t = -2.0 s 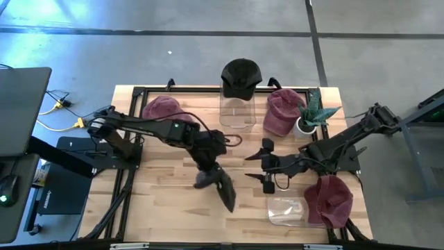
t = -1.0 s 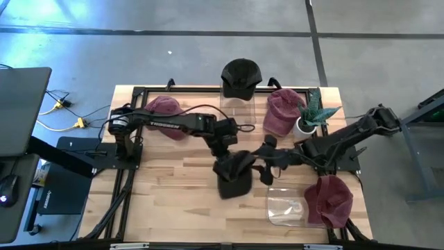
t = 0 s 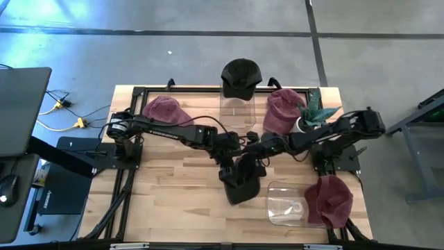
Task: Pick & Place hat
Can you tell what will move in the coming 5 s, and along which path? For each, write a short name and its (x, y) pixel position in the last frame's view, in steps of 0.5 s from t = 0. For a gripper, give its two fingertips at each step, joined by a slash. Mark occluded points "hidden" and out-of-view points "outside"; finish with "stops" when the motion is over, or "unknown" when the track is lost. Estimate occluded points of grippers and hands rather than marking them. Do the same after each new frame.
black baseball cap: (241, 180) (239, 175) (237, 170) (237, 166) (240, 164) (241, 163) (241, 164) (241, 164) (240, 164) (238, 166) (236, 169)
robot's left gripper: (235, 170)/(235, 170) (220, 149)/(223, 156) (232, 153)/(234, 158) (233, 150)/(233, 150) (239, 153)/(239, 153) (241, 151)/(241, 152) (242, 160)/(242, 161) (239, 153)/(239, 153) (241, 149)/(242, 150) (242, 148)/(242, 149) (236, 151)/(236, 152)
robot's right gripper: (239, 164)/(237, 155) (241, 152)/(241, 151) (243, 153)/(244, 152) (248, 153)/(248, 153) (251, 151)/(251, 150) (254, 147)/(256, 142) (257, 153)/(258, 148) (266, 158)/(266, 152) (263, 157)/(262, 148) (259, 165)/(259, 165) (258, 167)/(257, 166)

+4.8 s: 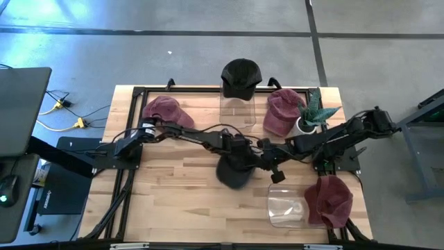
black baseball cap: (236, 167) (237, 172) (238, 176) (238, 175) (244, 177) (243, 177) (241, 174) (237, 159) (235, 119) (238, 90) (239, 88)
robot's left gripper: (236, 147)/(236, 148) (245, 155)/(245, 156) (242, 155)/(243, 155) (227, 154)/(227, 155) (227, 175)/(227, 175) (217, 178)/(217, 179) (194, 174)/(195, 175) stops
robot's right gripper: (258, 167)/(258, 167) (256, 168)/(256, 168) (257, 169)/(257, 168) (256, 171)/(255, 166) (251, 158)/(254, 149) (252, 163)/(256, 156) (250, 162)/(250, 161) (239, 143)/(239, 143) (234, 106)/(234, 105) (242, 83)/(242, 82) (238, 75)/(239, 74)

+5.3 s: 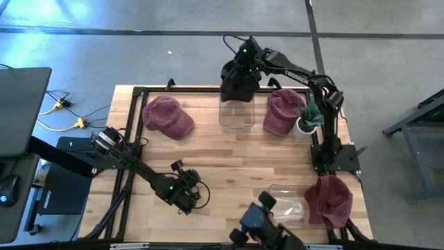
robot's left gripper: (196, 173)/(197, 174) (197, 173)/(198, 173) (198, 173)/(198, 174) (198, 174)/(199, 174) (198, 174)/(198, 175) (198, 175)/(198, 175) (198, 174)/(198, 175) (198, 175)/(198, 175) (198, 175)/(198, 176) (186, 177)/(186, 177) (181, 152)/(185, 156)
robot's right gripper: (239, 70)/(241, 67) (241, 69)/(247, 64) (240, 83)/(243, 80) (244, 68)/(244, 67) (242, 73)/(247, 68) (229, 82)/(232, 79) (229, 74)/(229, 73) (245, 74)/(246, 73) (242, 85)/(242, 85) (221, 157)/(221, 157) (227, 174)/(227, 174)

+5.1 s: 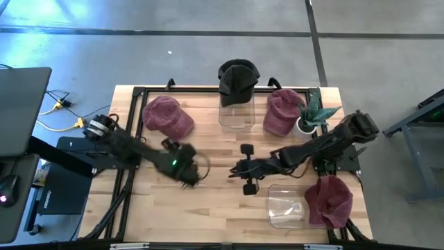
maroon baseball cap: (167, 117) (168, 117) (170, 115) (193, 140) (209, 142) (198, 132) (216, 133) (226, 143) (233, 148) (241, 153) (253, 142)
robot's left gripper: (183, 145)/(188, 152) (180, 127)/(187, 137) (177, 126)/(178, 129) (183, 142)/(183, 142) (184, 143)/(184, 143) (176, 134)/(176, 134) (195, 137)/(195, 137) (201, 138)/(201, 138) (212, 140)/(212, 140) (217, 145)/(217, 145) (223, 140)/(224, 154)
robot's right gripper: (230, 172)/(230, 171) (246, 165)/(246, 164) (249, 163)/(249, 163) (249, 164)/(249, 163) (249, 165)/(249, 164) (249, 165)/(249, 164) (248, 172)/(248, 170) (227, 169)/(228, 157) (224, 156)/(226, 146) (229, 146)/(230, 145) (253, 130)/(253, 129)

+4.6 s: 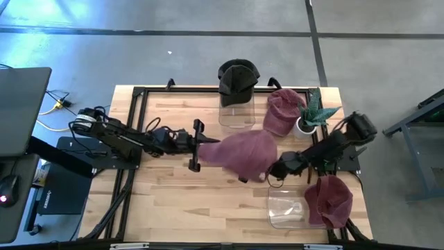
maroon baseball cap: (243, 153) (256, 139) (247, 137) (243, 132) (238, 132) (237, 138) (237, 140) (237, 141) (238, 145) (239, 152) (238, 156)
robot's left gripper: (219, 146)/(219, 147) (222, 136)/(225, 151) (220, 128)/(229, 140) (226, 133)/(227, 134) (225, 144)/(225, 144) (225, 151)/(225, 151) (225, 155)/(225, 155) (228, 151)/(228, 151) (228, 155)/(228, 155) (227, 162)/(227, 162) (226, 166)/(226, 166)
robot's right gripper: (232, 143)/(232, 143) (255, 130)/(255, 130) (246, 134)/(246, 133) (246, 140)/(247, 137) (262, 150)/(264, 143) (260, 132)/(261, 130) (264, 123)/(264, 123) (241, 137)/(241, 137) (241, 136)/(241, 135) (242, 138)/(242, 138) (244, 129)/(244, 129)

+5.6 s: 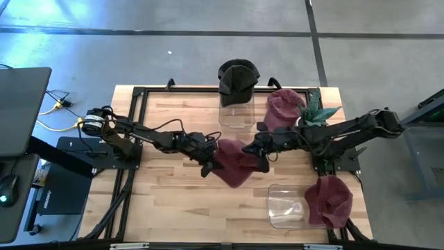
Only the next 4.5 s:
maroon baseball cap: (237, 161) (237, 161) (236, 161) (236, 162) (237, 163) (237, 163) (237, 161) (239, 158) (240, 154) (242, 152)
robot's right gripper: (242, 150)/(242, 149) (245, 146)/(245, 146) (240, 137)/(240, 137) (244, 146)/(244, 146) (257, 168)/(257, 168) (246, 154)/(246, 154) (244, 146)/(244, 146) (238, 147)/(238, 147) (238, 147)/(238, 147) (259, 133)/(260, 127)

